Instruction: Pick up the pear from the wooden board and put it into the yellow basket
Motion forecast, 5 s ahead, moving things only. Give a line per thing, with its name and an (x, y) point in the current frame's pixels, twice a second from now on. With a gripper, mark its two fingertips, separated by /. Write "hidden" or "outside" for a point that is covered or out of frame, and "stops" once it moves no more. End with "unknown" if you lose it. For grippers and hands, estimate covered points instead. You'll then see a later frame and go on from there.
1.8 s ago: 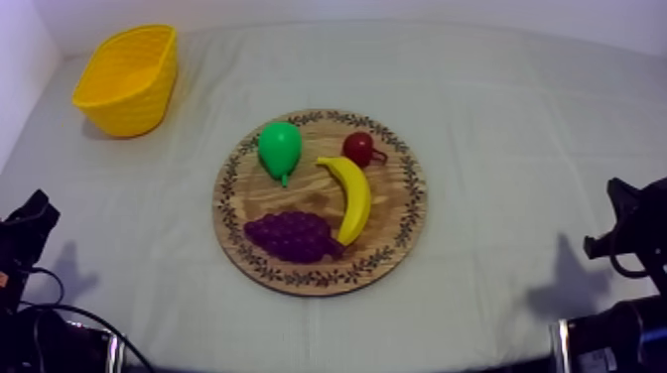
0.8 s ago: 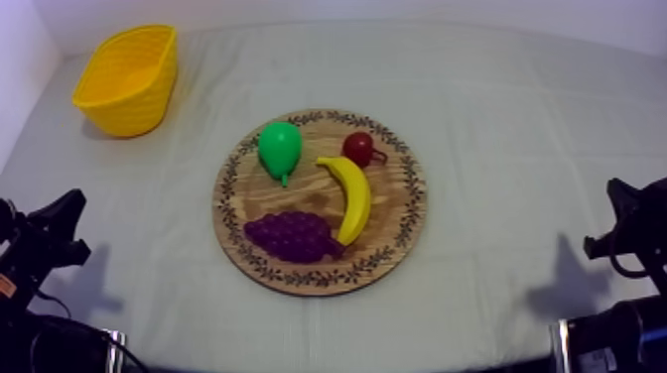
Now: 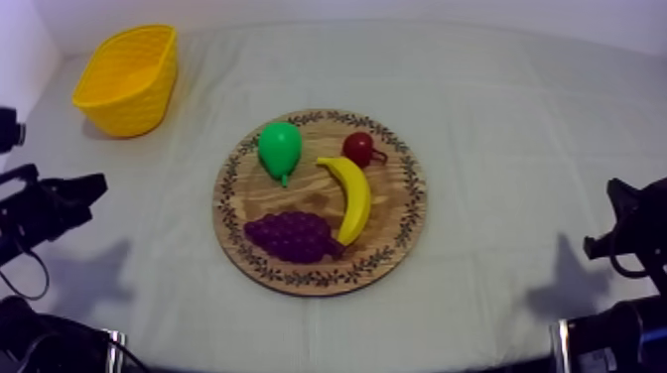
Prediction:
green toy pear: (279, 150) (279, 150) (279, 150) (279, 150) (279, 150) (279, 150) (279, 150) (280, 151) (282, 151) (283, 152) (263, 112)
robot's left gripper: (107, 186)/(107, 186) (133, 171)/(133, 171) (186, 138)/(187, 138) (240, 121)/(240, 121) (241, 112)/(250, 113) (229, 116)/(279, 118) (220, 127)/(291, 131) (240, 149)/(304, 157) (252, 154)/(312, 163) (262, 160)/(304, 168) (253, 138)/(297, 145)

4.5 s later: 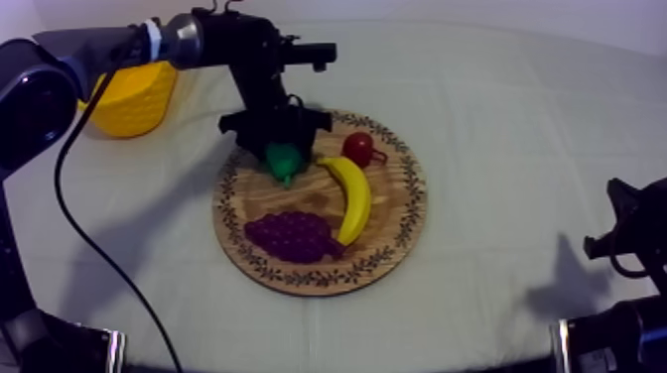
green toy pear: (283, 152) (263, 112) (244, 71) (193, 42) (112, 24) (70, 20) (65, 25) (88, 38) (108, 51) (119, 61) (142, 72)
robot's left gripper: (262, 160)/(304, 168) (253, 138)/(297, 145) (228, 80)/(279, 83) (177, 57)/(227, 55) (94, 37)/(138, 28) (34, 35)/(72, 20) (52, 39)/(89, 27) (75, 51)/(110, 41) (96, 63)/(130, 55) (107, 75)/(143, 67) (101, 84)/(149, 72)

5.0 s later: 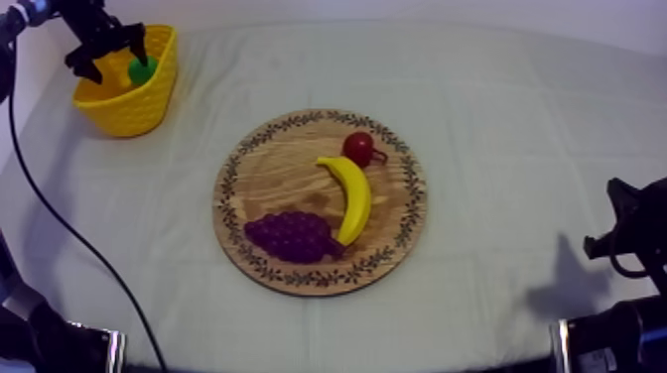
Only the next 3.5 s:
green toy pear: (142, 72) (131, 86) stops
robot's left gripper: (101, 84)/(149, 72) (84, 64)/(135, 50) (63, 43)/(110, 28) (53, 37)/(84, 28) (35, 75)/(49, 70) (27, 96)/(28, 96) (17, 142)/(18, 142) (43, 187)/(43, 187)

